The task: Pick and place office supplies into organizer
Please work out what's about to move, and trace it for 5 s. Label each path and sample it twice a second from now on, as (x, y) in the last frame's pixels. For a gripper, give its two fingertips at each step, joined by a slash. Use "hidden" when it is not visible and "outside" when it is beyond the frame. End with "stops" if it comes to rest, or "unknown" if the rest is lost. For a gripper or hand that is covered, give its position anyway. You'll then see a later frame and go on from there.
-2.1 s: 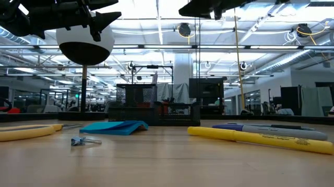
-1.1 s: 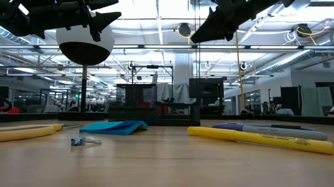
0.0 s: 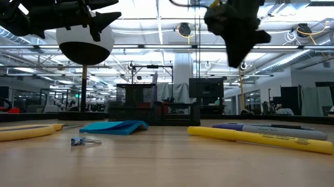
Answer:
black and gray pen: (272, 127) (272, 127) (272, 127) (272, 127) (272, 127) (272, 127) (273, 127) (273, 127) (273, 127) (271, 127) (264, 124)
robot's right gripper: (234, 65)/(238, 67) (258, 74)/(261, 75) (265, 83)/(268, 83) (280, 102)/(283, 102) (283, 114)/(286, 114) (284, 117)/(286, 117) (280, 126)/(282, 126) (292, 140)/(294, 139) (286, 138)/(286, 138) (288, 138)/(288, 138) (278, 128)/(278, 128)

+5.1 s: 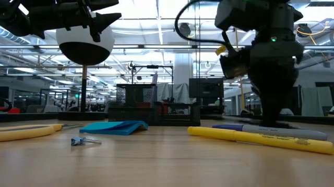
black and gray pen: (262, 123) (218, 99) (181, 77) (159, 56) (152, 41) (147, 26) (147, 22) (147, 22) (147, 22) (146, 23) (143, 36)
robot's left gripper: (121, 13)/(118, 0) (121, 14)/(118, 1) (121, 14)/(118, 1) (121, 14)/(118, 1) (122, 15)/(118, 0) (124, 17)/(121, 3) (138, 16)/(135, 1) (151, 15)/(149, 0) (153, 10)/(153, 4) (153, 10)/(153, 7) (152, 23)/(152, 21)
robot's right gripper: (271, 124)/(271, 124) (231, 103)/(231, 104) (188, 83)/(188, 84) (164, 63)/(164, 64) (155, 50)/(155, 51) (148, 34)/(149, 35) (148, 31)/(148, 32) (148, 31)/(148, 32) (147, 30)/(148, 31) (147, 29)/(148, 34) (147, 30)/(148, 35)

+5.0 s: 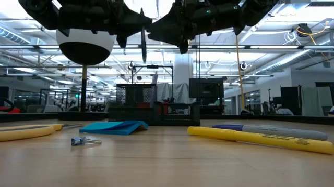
black and gray pen: (143, 36) (139, 49) (143, 58) (152, 68) (149, 80) (145, 93) stops
robot's left gripper: (152, 23)/(152, 21) (148, 37)/(148, 35) (149, 46)/(149, 45) (161, 57)/(162, 56) (163, 66)/(163, 65) (160, 74)/(162, 69) (164, 61)/(165, 53) (153, 44)/(153, 34) (131, 14)/(133, 3) (113, 1)/outside (113, 1)/outside
robot's right gripper: (147, 30)/(148, 35) (149, 33)/(150, 39) (161, 20)/(161, 27) (162, 23)/(162, 30) (162, 24)/(162, 31) (162, 24)/(162, 31) (162, 24)/(162, 31) (162, 16)/(162, 23) (162, 8)/(161, 16) (169, 18)/(170, 25) (191, 17)/(192, 24)

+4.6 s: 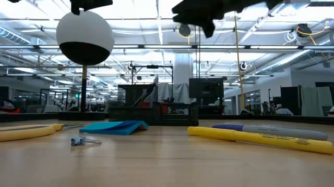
gray marker with purple cap: (270, 131) (270, 131) (270, 131) (270, 131) (270, 131) (270, 131) (270, 131) (270, 131) (270, 131) (267, 131) (253, 123)
robot's right gripper: (173, 12)/(173, 19) (196, 24)/(197, 31) (221, 56)/(224, 61) (233, 74)/(236, 77) (232, 73)/(236, 75) (239, 81)/(244, 84) (235, 87)/(239, 89) (244, 96)/(247, 97) (246, 129)/(250, 127) (243, 134)/(245, 133) (241, 129)/(242, 128)

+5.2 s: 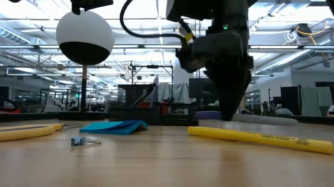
gray marker with purple cap: (246, 118) (204, 88) (173, 79) (162, 78) (148, 67) (139, 56) (139, 50) (145, 46) (153, 48) (151, 53) (152, 56)
robot's left gripper: (113, 1)/outside (113, 1)/outside (114, 1)/outside (114, 1)/outside (116, 2)/outside outside (116, 6)/outside outside outside stops
robot's right gripper: (231, 117)/(232, 117) (197, 82)/(198, 83) (160, 71)/(161, 72) (157, 75)/(158, 75) (139, 57)/(140, 58) (134, 46)/(134, 48) (135, 29)/(135, 31) (140, 36)/(140, 37) (152, 38)/(153, 39) (150, 47)/(150, 48) (150, 49)/(151, 50)

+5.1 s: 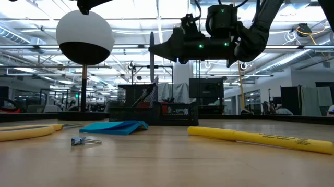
gray marker with purple cap: (152, 57) (146, 97) stops
robot's right gripper: (149, 49)/(151, 51) (149, 52)/(152, 54) (147, 32)/(150, 35) (148, 24)/(149, 28) (149, 22)/(150, 28) (154, 45)/(155, 50) (175, 59)/(179, 63) (217, 84)/(221, 87) (220, 88)/(225, 91) (223, 103)/(229, 106) (243, 121)/(248, 122)

